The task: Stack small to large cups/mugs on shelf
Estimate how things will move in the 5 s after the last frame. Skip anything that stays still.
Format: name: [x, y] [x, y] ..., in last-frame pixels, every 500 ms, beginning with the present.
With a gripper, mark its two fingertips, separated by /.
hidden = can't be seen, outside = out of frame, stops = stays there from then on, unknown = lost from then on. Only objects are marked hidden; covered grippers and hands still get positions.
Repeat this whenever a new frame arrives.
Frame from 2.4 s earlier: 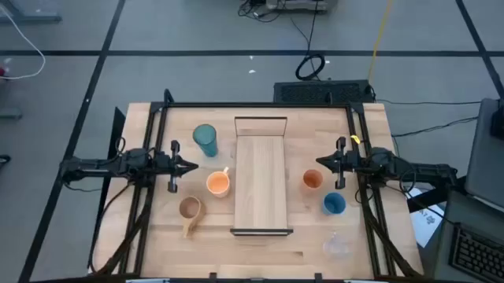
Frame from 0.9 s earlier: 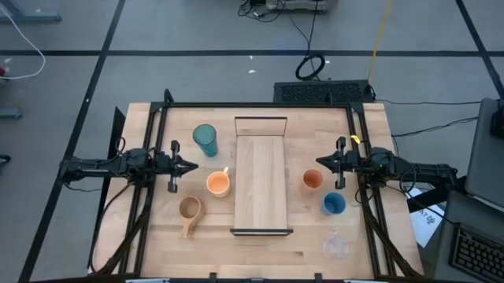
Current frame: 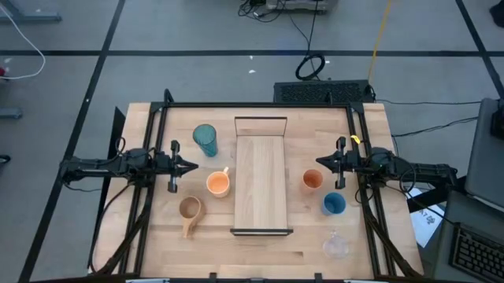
robot's right gripper: [315, 162]/[315, 162] [315, 162]/[315, 162] [315, 162]/[315, 162] [315, 161]/[315, 161] [317, 160]/[317, 160] [319, 153]/[319, 153] [320, 146]/[320, 146] [317, 142]/[317, 142] stops

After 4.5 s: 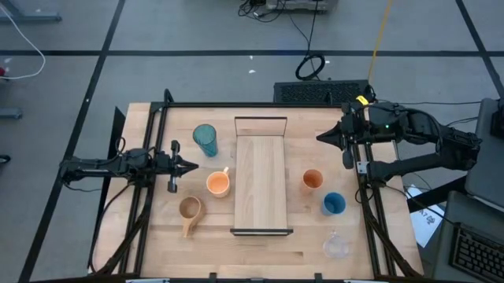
robot's left gripper: [199, 166]/[199, 168] [196, 167]/[196, 168] [186, 159]/[186, 160] [184, 150]/[183, 151] [186, 138]/[185, 139] [188, 144]/[188, 145] [189, 146]/[189, 148] [200, 155]/[200, 156] [198, 156]/[197, 157] [200, 160]/[199, 162] [202, 156]/[202, 160]
robot's right gripper: [316, 138]/[316, 138] [316, 138]/[316, 138] [316, 138]/[316, 138] [316, 138]/[316, 138] [316, 138]/[316, 138] [316, 138]/[316, 138] [316, 138]/[316, 138] [311, 143]/[311, 143] [300, 154]/[300, 154] [298, 166]/[298, 166] [296, 174]/[296, 174]

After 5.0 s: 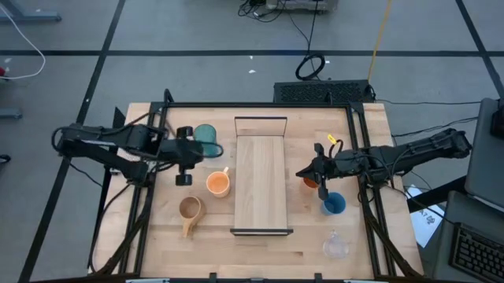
teal translucent tumbler: [206, 140] [206, 140] [206, 140] [206, 140] [206, 140] hidden [212, 138] [219, 143] [227, 154] [231, 161] [234, 166]
robot's left gripper: [202, 156]/[202, 160] [208, 141]/[207, 152] [207, 139]/[207, 150] [204, 137]/[205, 148] [203, 142]/[203, 148] [203, 146]/[203, 147] [206, 147]/[206, 147] [210, 154]/[210, 155] [212, 163]/[212, 163] [218, 176]/[218, 176] [223, 182]/[223, 182]

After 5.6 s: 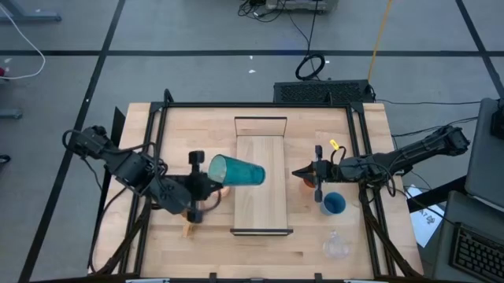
teal translucent tumbler: [236, 171] [239, 171] [240, 161] [243, 149] [247, 152] [250, 152] [252, 152] [253, 152] [255, 152] [257, 149] [261, 145]
robot's left gripper: [223, 186]/[223, 186] [223, 181]/[223, 182] [225, 167]/[225, 168] [227, 154]/[227, 154] [232, 156]/[232, 156] [236, 157]/[235, 157] [239, 156]/[239, 156] [239, 156]/[238, 156] [246, 150]/[242, 157] [245, 141]/[241, 152] [242, 134]/[239, 146]
robot's right gripper: [292, 173]/[292, 173] [290, 165]/[291, 164] [276, 170]/[277, 154] [260, 167]/[262, 144] [258, 170]/[258, 148] [257, 168]/[257, 149] [258, 170]/[258, 148] [258, 169]/[258, 150] [258, 169]/[258, 150] [260, 167]/[260, 148] [262, 160]/[263, 142]

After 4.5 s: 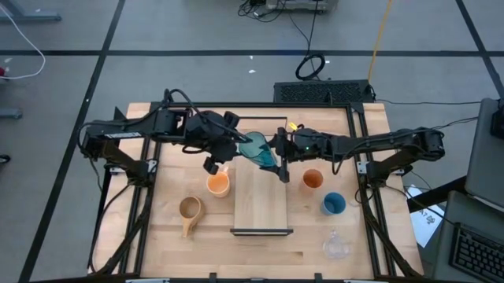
teal translucent tumbler: [257, 149] [261, 145] [265, 138] [268, 135] [269, 136] [270, 136] [269, 140] [269, 141] [268, 143] stops
robot's left gripper: [245, 141]/[241, 152] [242, 134]/[239, 146] [248, 130]/[248, 142] [249, 126]/[251, 138] [251, 127]/[254, 138] [247, 125]/[250, 136] stops
robot's right gripper: [260, 167]/[260, 148] [262, 160]/[263, 142] [266, 150]/[266, 133] [273, 146]/[274, 128] [274, 144]/[275, 126] [270, 149]/[270, 132] [268, 155]/[267, 139] [268, 155]/[268, 139] [267, 157]/[268, 140] stops

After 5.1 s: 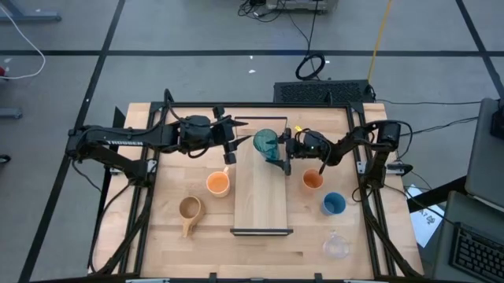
robot's left gripper: [248, 124]/[251, 136] [248, 124]/[251, 136] [248, 124]/[251, 136] [248, 124]/[251, 136] [248, 125]/[250, 137] [248, 126]/[250, 137] [248, 126]/[250, 137] [248, 126]/[250, 137] [248, 126]/[250, 137] [247, 130]/[249, 141] [243, 139]/[245, 150]
robot's right gripper: [266, 159]/[266, 143] [266, 157]/[268, 140] [267, 158]/[268, 142] [267, 160]/[268, 142] [271, 161]/[272, 143] [278, 161]/[279, 142] [284, 158]/[286, 142] [281, 156]/[282, 145] [280, 154]/[281, 145] [285, 151]/[286, 143] [296, 154]/[298, 146]

